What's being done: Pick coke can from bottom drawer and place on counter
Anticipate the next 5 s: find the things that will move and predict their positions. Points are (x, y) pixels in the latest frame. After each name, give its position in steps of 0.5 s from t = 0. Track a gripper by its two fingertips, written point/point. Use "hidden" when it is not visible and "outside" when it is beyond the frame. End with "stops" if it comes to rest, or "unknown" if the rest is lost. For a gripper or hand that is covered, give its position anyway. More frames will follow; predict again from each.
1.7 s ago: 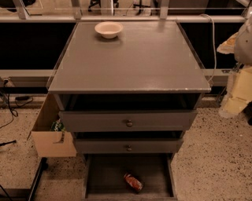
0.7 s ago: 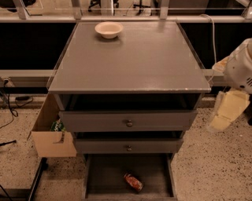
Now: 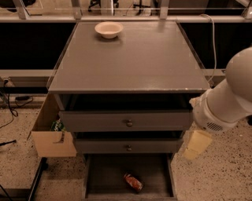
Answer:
robot gripper with yellow fingers: (187, 157)/(190, 102) (183, 162)/(189, 108) (180, 167)/(189, 115) (172, 174)/(185, 123) (159, 182)/(177, 136) (153, 183)/(173, 139) (151, 183)/(172, 140) (152, 184)/(173, 143) (153, 188)/(176, 151) (147, 188)/(170, 155) (141, 181)/(164, 153)

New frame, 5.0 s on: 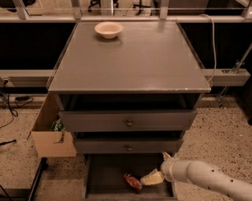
robot gripper with yellow fingers: (141, 181)/(164, 153) (142, 179)/(163, 151) (141, 180)/(161, 150) (141, 183)/(158, 151) (140, 186)/(156, 152) (138, 189)/(155, 157) (136, 191)/(155, 163) (134, 191)/(153, 163) (130, 193)/(148, 165) (126, 195)/(144, 167) (126, 196)/(142, 168)

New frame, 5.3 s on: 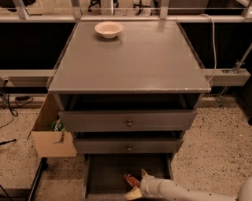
robot gripper with yellow fingers: (126, 197)/(142, 169) (127, 196)/(142, 167) (128, 196)/(143, 164) (129, 196)/(143, 165) (129, 195)/(143, 165) (128, 195)/(143, 164) (128, 193)/(143, 164) (128, 190)/(140, 166) (128, 191)/(140, 166) (128, 191)/(140, 168) (129, 191)/(140, 170)

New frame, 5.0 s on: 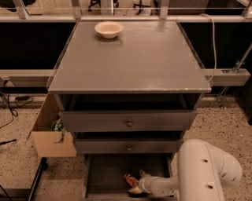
red coke can: (133, 182) (133, 180) (133, 180) (133, 180) (131, 179) (131, 175) (132, 174) (131, 173) (135, 171) (139, 168) (142, 165)
robot gripper with yellow fingers: (129, 191)/(140, 170) (131, 186)/(137, 174) (131, 186)/(137, 174) (130, 186)/(137, 173) (129, 185)/(135, 172) (131, 182)/(136, 168) (131, 181)/(136, 166) (131, 180)/(136, 165) (135, 179)/(139, 163) (140, 177)/(143, 160) (143, 173)/(145, 156)

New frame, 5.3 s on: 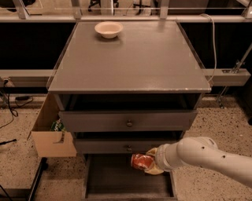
red coke can: (144, 162) (146, 158) (148, 152) (150, 142) (149, 126) (153, 104) (153, 89) (151, 79) (148, 68) (145, 68) (144, 68)
robot gripper with yellow fingers: (144, 171)/(147, 153) (147, 167)/(150, 148) (150, 163)/(152, 141) (152, 153)/(154, 130) (151, 137)/(153, 115) (155, 114)/(157, 91) (155, 99)/(157, 77) (153, 88)/(156, 68) (150, 78)/(154, 58) (146, 77)/(151, 58) (144, 77)/(150, 58)

